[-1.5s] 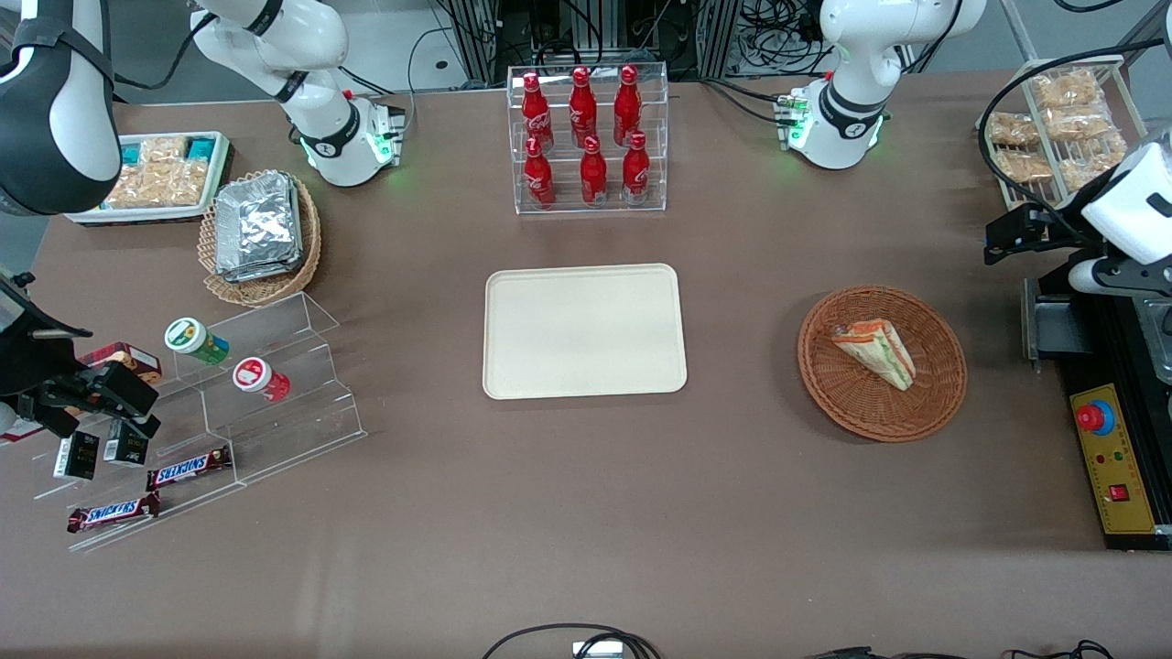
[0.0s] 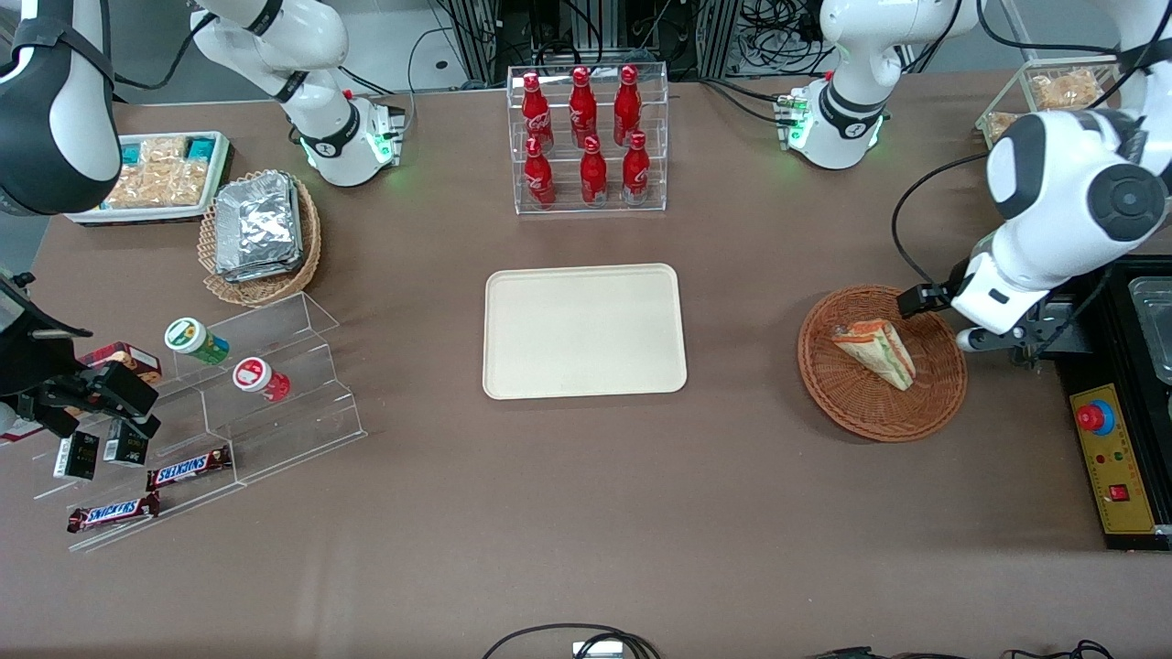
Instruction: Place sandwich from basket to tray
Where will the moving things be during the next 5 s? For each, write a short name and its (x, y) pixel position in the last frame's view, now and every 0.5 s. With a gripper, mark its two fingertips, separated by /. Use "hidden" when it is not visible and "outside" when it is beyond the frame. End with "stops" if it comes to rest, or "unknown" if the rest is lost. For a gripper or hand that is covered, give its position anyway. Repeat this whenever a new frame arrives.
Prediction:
wrapped triangular sandwich: (877, 351) (877, 351) (877, 351) (877, 351) (878, 352) (886, 352) (906, 349) (855, 351) (773, 346) (697, 329) (660, 313)
gripper: (905, 314)/(962, 306) (894, 327)/(944, 309) (876, 347)/(914, 319) (865, 354)/(897, 324) (859, 354)/(880, 333) (876, 346)/(887, 336) (899, 340)/(908, 333) (845, 337)/(856, 331) (753, 315)/(764, 312) (677, 295)/(689, 295) (654, 288)/(664, 289)

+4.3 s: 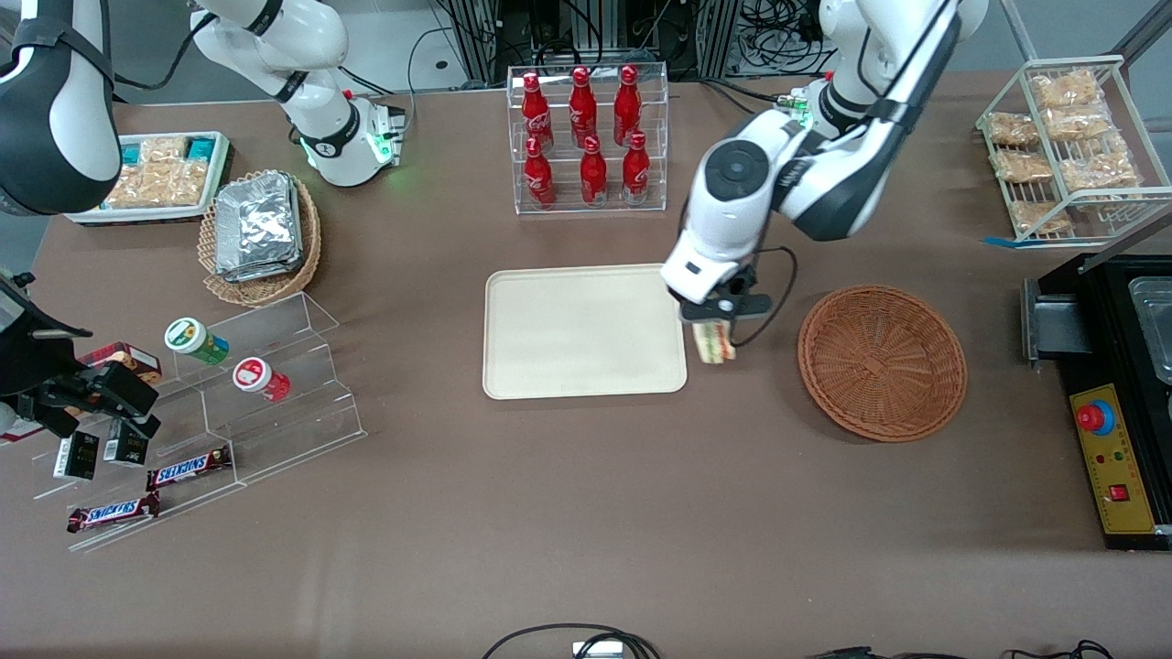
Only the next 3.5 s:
wrapped triangular sandwich: (714, 337) (670, 316) (653, 313) (643, 313) hidden hidden (643, 313) (643, 313)
gripper: (702, 305)/(714, 304) (659, 287)/(669, 287) (643, 292)/(651, 293) (632, 301)/(651, 302) (615, 303)/(660, 305) (631, 338)/(682, 330) (697, 374)/(751, 356) (790, 389)/(849, 368)

